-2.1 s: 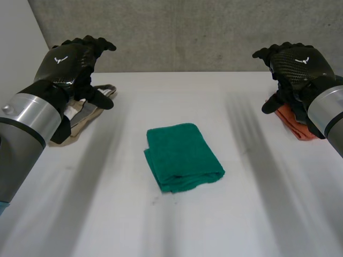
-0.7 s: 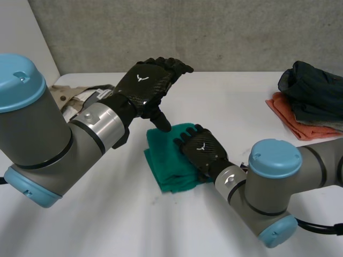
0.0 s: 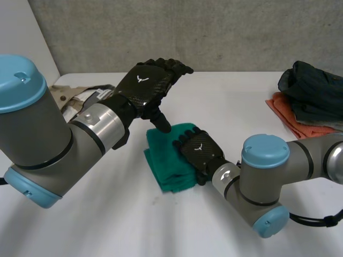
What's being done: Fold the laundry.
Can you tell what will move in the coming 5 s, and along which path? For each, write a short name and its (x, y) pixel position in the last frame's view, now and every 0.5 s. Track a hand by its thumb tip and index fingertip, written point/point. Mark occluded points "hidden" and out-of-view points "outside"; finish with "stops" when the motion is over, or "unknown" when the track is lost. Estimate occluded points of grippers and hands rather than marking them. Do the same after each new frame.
green towel: (179, 157) (183, 131) (264, 67) (318, 66) (323, 80) (323, 82) stops
left robot hand: (168, 130)/(191, 71) (173, 122)/(199, 61) (191, 115)/(223, 49) (198, 122)/(231, 56) (183, 111)/(209, 48) (156, 84)/(173, 24) (130, 57)/(137, 0) (61, 127)/(77, 95) (93, 95)/(103, 65) (78, 98)/(84, 72) (61, 121)/(70, 88)
right robot hand: (201, 182)/(175, 144) (200, 137)/(181, 111) (285, 72)/(275, 51) outside outside outside (285, 67)/(263, 11) (254, 175)/(225, 131) (272, 161)/(248, 115) (275, 162)/(255, 114) (275, 165)/(256, 117)

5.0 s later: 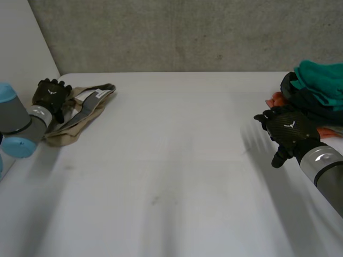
khaki shorts: (70, 111) (92, 103) (167, 135) (185, 143) (185, 143) (184, 141) (185, 131) (197, 139) (199, 153) (194, 126) (189, 75)
left robot hand: (61, 121)/(70, 88) (90, 83)/(95, 66) (192, 122)/(206, 77) (131, 117)/(149, 73) (125, 122)/(140, 93) (126, 130)/(143, 98) (125, 134)/(137, 101) (129, 122)/(135, 109) (137, 156)/(146, 139) (134, 134)/(143, 117) (124, 74)/(132, 57)
right robot hand: (275, 165)/(256, 117) (279, 164)/(260, 116) (293, 155)/(277, 106) (237, 171)/(220, 120) (180, 184)/(170, 136) (176, 166)/(169, 142) (191, 121)/(180, 99) (234, 123)/(222, 101) (246, 164)/(232, 131) (241, 146)/(228, 112) (234, 78)/(223, 57)

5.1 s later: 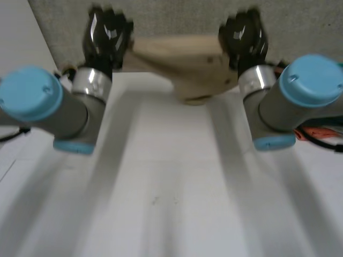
khaki shorts: (188, 65) (187, 142) (194, 106) (179, 52) (187, 115) (191, 133) (190, 135) (184, 110) (178, 85) (175, 80) (185, 153)
left robot hand: (122, 62)/(130, 46) (117, 176)/(132, 156) (121, 101)/(133, 82) (129, 53)/(138, 37) (129, 150)/(140, 133) (118, 171)/(129, 154) (105, 170)/(115, 153) (107, 137)/(117, 119) (109, 104)/(118, 86) (111, 100)/(118, 83) (113, 204)/(119, 194)
right robot hand: (232, 64)/(222, 46) (249, 161)/(234, 142) (257, 90)/(245, 71) (237, 48)/(227, 29) (238, 143)/(228, 127) (248, 164)/(236, 148) (257, 163)/(244, 146) (249, 132)/(237, 115) (241, 100)/(230, 83) (235, 94)/(224, 77) (248, 184)/(233, 169)

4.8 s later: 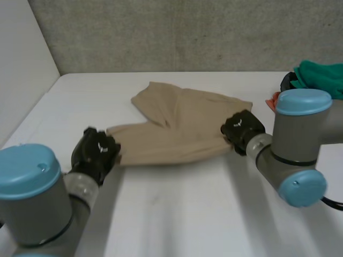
khaki shorts: (181, 126) (190, 194) (209, 158) (208, 157) (207, 155) (212, 157) (215, 159) (218, 161) (216, 163) (190, 163) (190, 168)
left robot hand: (110, 169)/(117, 155) (118, 256)/(123, 252) (158, 118)/(162, 104) (161, 111)/(170, 87) (157, 134)/(172, 93) (148, 148)/(166, 93) (139, 149)/(157, 91) (137, 156)/(154, 99) (133, 158)/(149, 100) (129, 156)/(144, 99) (167, 156)/(183, 104)
right robot hand: (237, 150)/(224, 135) (265, 235)/(248, 220) (261, 156)/(251, 142) (275, 143)/(265, 103) (279, 167)/(265, 132) (289, 162)/(273, 135) (281, 159)/(265, 130) (303, 170)/(289, 142) (278, 159)/(263, 139) (174, 182)/(155, 160) (221, 158)/(204, 110)

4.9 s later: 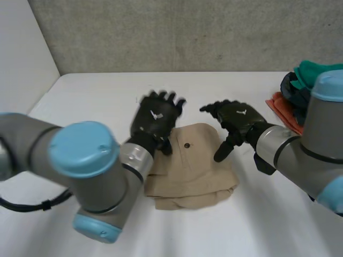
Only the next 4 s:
green towel: (323, 84) (323, 84) (323, 84) (323, 84) (323, 84) (323, 84) (323, 89) (323, 93) (323, 98)
khaki shorts: (190, 168) (191, 169) (188, 166) (184, 162) (190, 138) (212, 86) (249, 84) (286, 82) (323, 80)
left robot hand: (168, 153)/(183, 101) (164, 167)/(182, 116) (166, 166)/(188, 113) (170, 160)/(196, 105) (173, 150)/(202, 92) (175, 134)/(205, 69) (180, 135)/(212, 69) (185, 137)/(219, 70) (191, 139)/(227, 70)
right robot hand: (218, 158)/(202, 109) (233, 159)/(216, 113) (227, 164)/(208, 123) (215, 171)/(196, 135) (216, 149)/(198, 118) (236, 87)/(221, 58) outside outside outside

